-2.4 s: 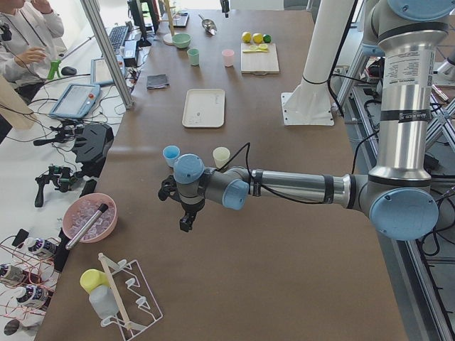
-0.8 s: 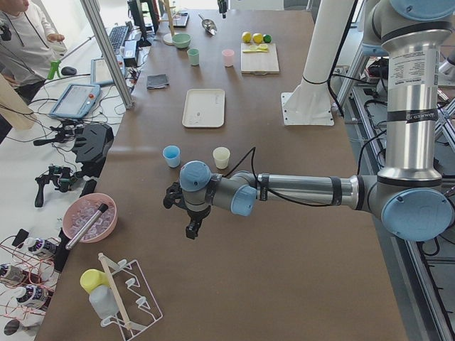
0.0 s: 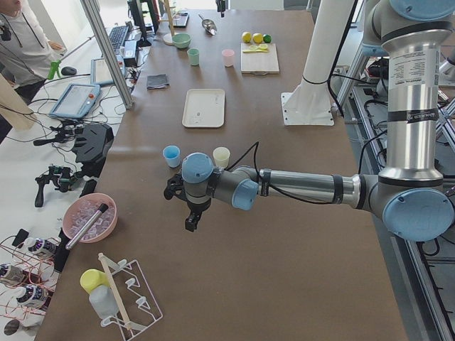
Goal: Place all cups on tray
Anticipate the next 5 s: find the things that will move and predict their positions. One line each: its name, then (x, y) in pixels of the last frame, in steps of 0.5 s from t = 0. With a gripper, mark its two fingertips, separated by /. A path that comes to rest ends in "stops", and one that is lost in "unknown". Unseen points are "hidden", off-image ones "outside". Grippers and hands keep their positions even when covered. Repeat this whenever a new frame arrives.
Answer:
pale yellow cup: (221, 158) (221, 158) (221, 158) (221, 158) (221, 158) (221, 158) (221, 158) (221, 158) (220, 154) (217, 135) (213, 120)
pink cup: (228, 58) (228, 58) (228, 58) (228, 58) (228, 58) (226, 58) (223, 59) (215, 65) (211, 77) hidden hidden
robot's left gripper: (194, 227)/(205, 206) (195, 227)/(206, 206) (195, 218)/(204, 197) (202, 197)/(208, 178) (205, 187)/(210, 168) (211, 177)/(215, 159) (218, 172)/(221, 156) (218, 166)/(220, 151) (217, 165)/(218, 157) (216, 147)/(216, 147) (209, 118)/(209, 118)
robot's right gripper: (222, 19)/(219, 14) (224, 19)/(220, 15) (224, 27)/(222, 23) (227, 48)/(225, 43) (226, 55)/(225, 51) (227, 57)/(226, 55) (225, 56)/(225, 56) (216, 62)/(216, 62) (211, 75)/(211, 75) (212, 81)/(212, 81) (212, 86)/(212, 85)

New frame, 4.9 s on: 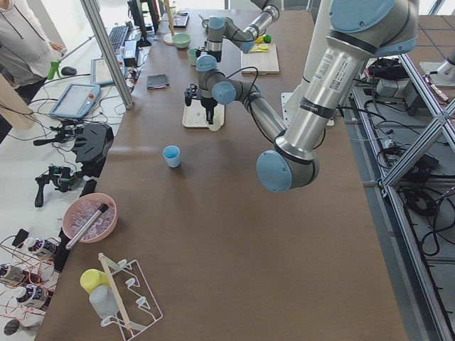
pale yellow cup: (214, 121) (211, 117) (208, 113) stops
green cup: (193, 57) (193, 57) (193, 57) (193, 57) hidden hidden (195, 62) (197, 75) (200, 88) stops
robot's left gripper: (210, 122)/(210, 122) (206, 113)/(206, 113) (203, 117)/(203, 110) (195, 122)/(197, 109) (191, 125)/(193, 111) (190, 125)/(193, 112) (183, 135)/(187, 122) (167, 154)/(173, 140) (159, 166)/(166, 152) (163, 167)/(169, 152) (171, 166)/(175, 157)
robot's right gripper: (212, 85)/(212, 85) (211, 85)/(211, 83) (201, 70)/(202, 64) (190, 53)/(191, 47) (190, 51)/(191, 44) (195, 55)/(195, 50) (192, 54)/(192, 54) (193, 68)/(193, 68) (201, 84)/(201, 83) (200, 87)/(201, 83) (192, 74)/(194, 68)

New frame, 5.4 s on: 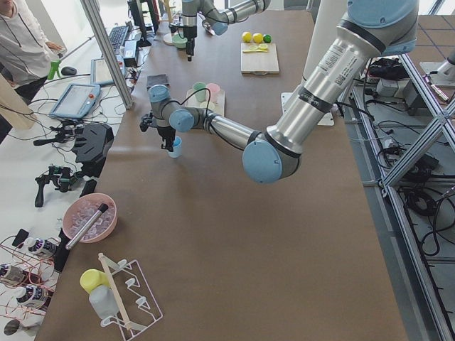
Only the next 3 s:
blue cup: (174, 147) (180, 135) (185, 124) (191, 112) stops
robot's left gripper: (171, 148)/(171, 148) (177, 120)/(177, 120) (189, 111)/(190, 110) (185, 113)/(186, 106) (174, 135)/(178, 121) (161, 184)/(171, 167) (176, 214)/(186, 194)
robot's right gripper: (189, 61)/(192, 56) (190, 49)/(191, 44) (193, 46)/(194, 41) (196, 44)/(196, 39) (197, 40)/(197, 35) (200, 32)/(198, 26) (205, 25)/(203, 20)

